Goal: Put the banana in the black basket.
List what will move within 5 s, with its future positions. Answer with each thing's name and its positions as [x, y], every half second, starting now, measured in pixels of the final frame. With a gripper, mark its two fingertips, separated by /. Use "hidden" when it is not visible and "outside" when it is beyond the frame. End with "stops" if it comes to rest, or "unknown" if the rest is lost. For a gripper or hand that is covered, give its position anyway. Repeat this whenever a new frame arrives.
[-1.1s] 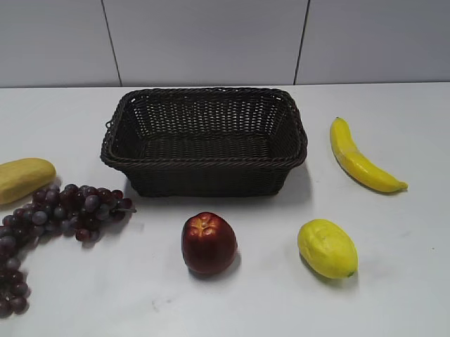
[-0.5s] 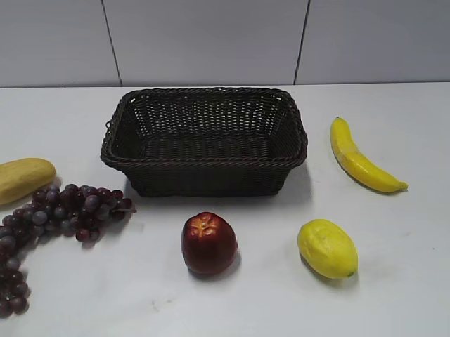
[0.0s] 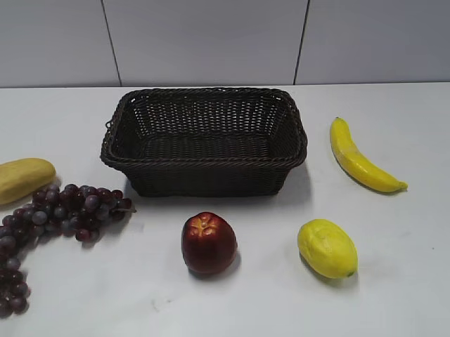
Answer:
yellow banana: [361, 162] [361, 162] [361, 162] [361, 162] [343, 122] [316, 59] [258, 39] [208, 134] [209, 150] stops
robot's right gripper: outside [449, 121]/outside [369, 116]/[402, 108] [346, 155]/[371, 142] [336, 165]/[350, 157] [336, 90]/[350, 83] [217, 47]/[225, 33] [205, 142]/[213, 118] [257, 54]/[277, 30] [405, 62]/[440, 61] outside

